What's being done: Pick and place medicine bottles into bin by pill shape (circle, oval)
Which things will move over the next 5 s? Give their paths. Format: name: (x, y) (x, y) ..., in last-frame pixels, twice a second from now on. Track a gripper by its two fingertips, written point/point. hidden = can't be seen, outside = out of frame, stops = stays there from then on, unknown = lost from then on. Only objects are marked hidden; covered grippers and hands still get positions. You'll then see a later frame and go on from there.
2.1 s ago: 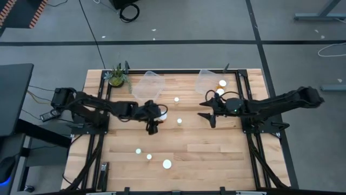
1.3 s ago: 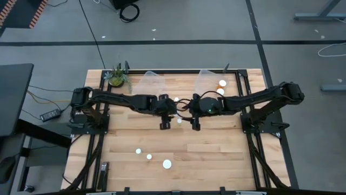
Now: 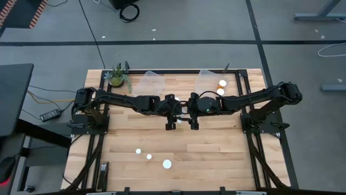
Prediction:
orange pill bottle with white cap: (183, 111) (183, 111) (184, 110) (192, 109) (199, 96) (203, 86) (204, 81) (205, 76) (205, 80) stops
robot's left gripper: (180, 110)/(180, 116) (180, 110)/(180, 116) (178, 108)/(178, 117) (173, 101)/(174, 107) (172, 101)/(173, 108) (168, 105)/(168, 112) (170, 113)/(170, 119) (169, 113)/(169, 119) (169, 113)/(169, 119) (169, 115)/(169, 120) (161, 120)/(160, 125)
robot's right gripper: (180, 118)/(180, 107) (180, 117)/(180, 108) (182, 116)/(182, 107) (189, 114)/(190, 105) (198, 97)/(201, 89) (202, 85)/(205, 78) (203, 77)/(207, 71) (202, 77)/(206, 72) (202, 80)/(206, 75) (202, 81)/(207, 75) (204, 78)/(210, 72)

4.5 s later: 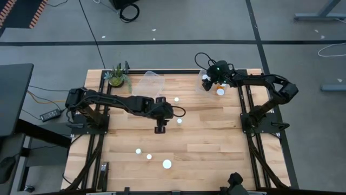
small clear vial with white cap: (177, 101) (177, 101) (177, 101) (177, 101) (177, 101) (177, 101) (177, 101) (176, 100) (170, 93) (164, 87) hidden
robot's left gripper: (169, 115)/(169, 120) (161, 120)/(160, 125) (167, 123)/(166, 129) (171, 110)/(171, 117) (174, 101)/(175, 108) (174, 96)/(176, 104) (177, 96)/(179, 103) (177, 98)/(178, 102) (172, 93)/(173, 96) (159, 79)/(160, 83) (155, 79)/(157, 82)
robot's right gripper: (202, 81)/(207, 75) (204, 78)/(210, 72) (199, 85)/(203, 77) (195, 94)/(199, 85) (206, 84)/(211, 74) (207, 86)/(212, 76) (207, 86)/(211, 76) (207, 86)/(211, 76) (207, 88)/(211, 78) stops

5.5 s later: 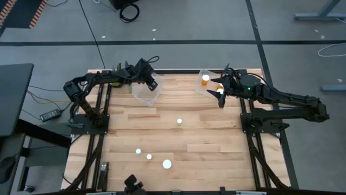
small clear vial with white cap: (180, 122) (180, 122) (180, 122) (180, 122) (180, 122) (180, 122) (180, 122) (180, 122) (179, 122) (178, 117) (170, 99)
robot's left gripper: (152, 77)/(154, 80) (150, 77)/(152, 80) (149, 77)/(153, 81) (149, 75)/(153, 79) (162, 89)/(164, 94) (169, 114)/(170, 121) (176, 117)/(177, 124) (181, 116)/(182, 123) (182, 119)/(182, 125) (181, 115)/(181, 119) (172, 94)/(173, 98)

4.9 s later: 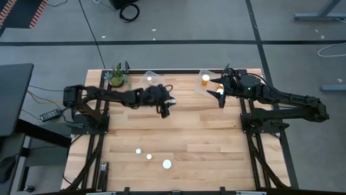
small clear vial with white cap: (172, 102) (161, 88) (157, 83) stops
robot's left gripper: (174, 99)/(175, 103) (161, 84)/(163, 88) (157, 80)/(159, 83) (157, 82)/(159, 85) (157, 82)/(160, 85) (158, 81)/(161, 84) (157, 82)/(160, 86) (158, 81)/(161, 85) (159, 85)/(162, 90) (154, 118)/(153, 123) (140, 131)/(140, 137)

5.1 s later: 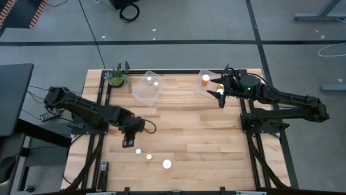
robot's left gripper: (135, 132)/(134, 138) (128, 146)/(128, 153) (135, 147)/(134, 155) (138, 149)/(137, 156) (140, 148)/(139, 152) (140, 139)/(140, 144) (146, 118)/(146, 122) (151, 104)/(151, 108) (149, 93)/(151, 97) (140, 91)/(142, 94) (138, 91)/(140, 94)

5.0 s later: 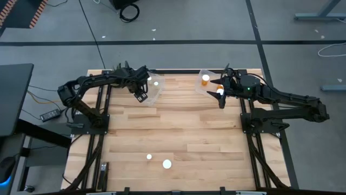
robot's left gripper: (138, 91)/(140, 94) (138, 94)/(140, 97) (138, 94)/(140, 98) (140, 90)/(143, 95) (153, 107)/(154, 112) (153, 127)/(151, 133) (145, 145)/(142, 151) (147, 150)/(144, 157) (151, 154)/(148, 161) (151, 155)/(150, 159) (154, 138)/(153, 142)

